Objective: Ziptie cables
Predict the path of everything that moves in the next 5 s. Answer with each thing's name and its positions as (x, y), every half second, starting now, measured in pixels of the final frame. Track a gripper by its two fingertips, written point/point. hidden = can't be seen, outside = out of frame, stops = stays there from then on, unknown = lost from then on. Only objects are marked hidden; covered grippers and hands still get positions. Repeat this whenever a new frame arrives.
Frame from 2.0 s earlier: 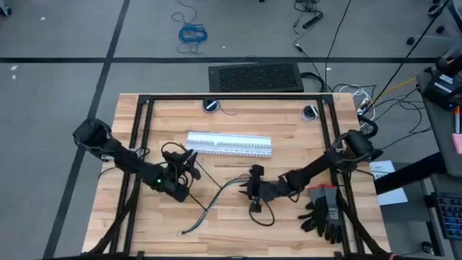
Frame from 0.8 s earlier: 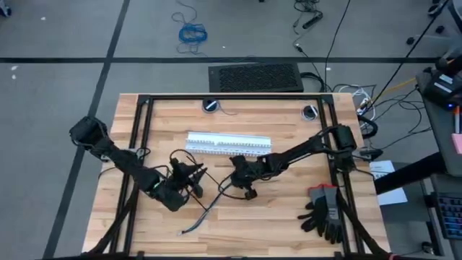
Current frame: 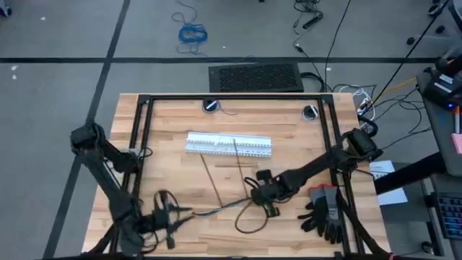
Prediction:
cable bundle with black zip ties: (231, 204) (233, 205) (234, 206) (234, 206) (235, 204) (233, 196) (233, 183) (235, 164) (235, 139) (239, 131) (234, 144)
left gripper: (193, 209)/(195, 216) (200, 212)/(200, 215) (201, 212)/(202, 215) (203, 213)/(203, 216) (204, 212)/(204, 214) (197, 195)/(199, 197) (198, 179)/(201, 180) (201, 154)/(204, 155) (197, 123)/(200, 125) (195, 121)/(198, 123) (197, 136)/(199, 138)
right gripper: (250, 196)/(251, 199) (253, 199)/(254, 202) (253, 201)/(254, 204) (254, 201)/(255, 204) (254, 199)/(255, 201) (254, 194)/(254, 197) (256, 179)/(258, 182) (260, 161)/(262, 162) (259, 144)/(262, 145) (262, 135)/(265, 136) (258, 144)/(260, 146)

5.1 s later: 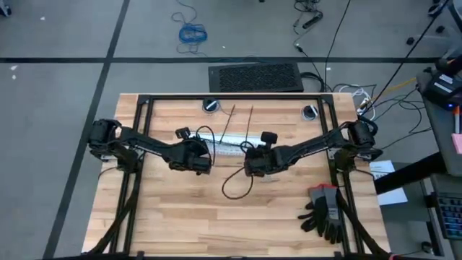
cable bundle with black zip ties: (234, 145) (235, 146) (233, 148) (233, 146) (234, 147) (237, 153) (237, 152) (238, 152) (237, 152) (237, 152) (236, 161)
white slotted cable duct: (229, 148) (229, 148) (229, 149) (229, 149) (229, 150) (232, 157) (233, 157) (232, 158) (232, 159) (230, 160) (230, 168)
left gripper: (197, 138)/(199, 140) (199, 141)/(201, 143) (199, 144)/(200, 146) (197, 148)/(199, 151) (198, 149)/(199, 152) (204, 159)/(205, 163) (206, 158)/(206, 163) (212, 156)/(213, 163) (219, 154)/(220, 163) (220, 154)/(222, 165) (220, 162)/(220, 172)
right gripper: (258, 145)/(260, 147) (257, 146)/(258, 149) (256, 147)/(257, 150) (255, 140)/(257, 143) (264, 144)/(266, 146) (270, 148)/(273, 151) (274, 167)/(273, 188) (274, 164)/(273, 185) (274, 158)/(274, 178) (275, 152)/(274, 170) (270, 171)/(271, 188)

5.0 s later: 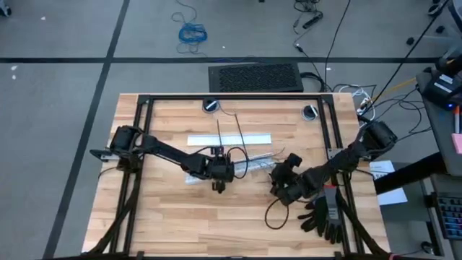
cable bundle with black zip ties: (236, 162) (236, 168) (236, 169) (235, 173) (234, 177) (233, 182) (230, 190) (228, 192) stops
white slotted cable duct: (230, 168) (229, 173) (229, 174) (228, 177) (226, 181) (225, 188) (221, 196) (219, 196) stops
left gripper: (219, 162)/(220, 173) (218, 167)/(218, 177) (218, 168)/(218, 178) (217, 171)/(217, 181) (218, 175)/(217, 185) (218, 182)/(217, 192) (216, 189)/(214, 199) (218, 189)/(215, 199) (216, 190)/(215, 198) (205, 192)/(209, 194) (203, 188)/(206, 190)
right gripper: (269, 173)/(271, 189) (261, 183)/(256, 195) (273, 175)/(268, 184) (278, 168)/(272, 174) (260, 176)/(258, 184) (248, 179)/(247, 184) (243, 186)/(243, 190) (244, 188)/(243, 192) (243, 190)/(242, 194) (237, 194)/(235, 198) (234, 194)/(232, 197)

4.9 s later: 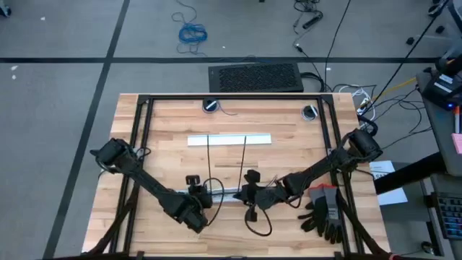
left gripper: (203, 188)/(206, 190) (203, 188)/(206, 190) (205, 188)/(208, 190) (195, 189)/(199, 191) (186, 190)/(190, 191) (184, 190)/(187, 192) (181, 191)/(185, 192) (182, 191)/(186, 192) (182, 191)/(186, 192) (180, 189)/(184, 191) (186, 187)/(191, 188)

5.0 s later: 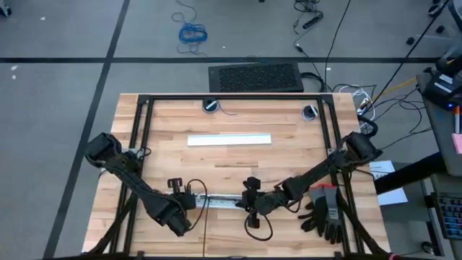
left gripper: (186, 187)/(191, 188) (185, 188)/(189, 190) (185, 188)/(189, 190) (185, 187)/(189, 188) (188, 188)/(192, 190) (189, 187)/(193, 189) (187, 182)/(192, 183) (186, 179)/(191, 179) (189, 180)/(193, 180) (191, 181)/(196, 181) (193, 183)/(197, 183)

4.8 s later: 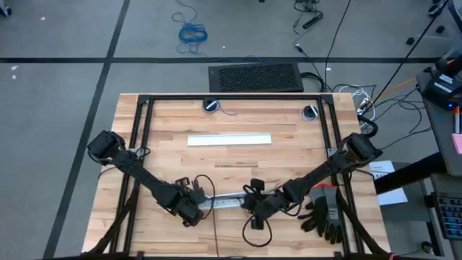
cable bundle with black zip ties: (227, 198) (226, 200) (220, 199) (216, 203) (216, 202) (223, 196) (231, 190) stops
white slotted cable duct: (219, 201) (219, 201) (217, 199) (217, 201) (217, 200) (223, 195) (229, 190) stops
left gripper: (193, 181)/(197, 181) (193, 186)/(197, 186) (189, 188)/(194, 188) (191, 199)/(196, 199) (185, 195)/(190, 196) (193, 188)/(198, 189) (202, 182)/(207, 183) (204, 182)/(208, 183) (206, 182)/(210, 183) (201, 177)/(206, 178) (204, 184)/(209, 191)
right gripper: (242, 204)/(241, 207) (242, 204)/(241, 207) (243, 197)/(243, 201) (243, 197)/(243, 201) (243, 197)/(243, 201) (244, 200)/(243, 203) (243, 202)/(242, 205) (236, 199)/(235, 202) (231, 197)/(230, 199) (231, 196)/(230, 199) (233, 199)/(232, 202)

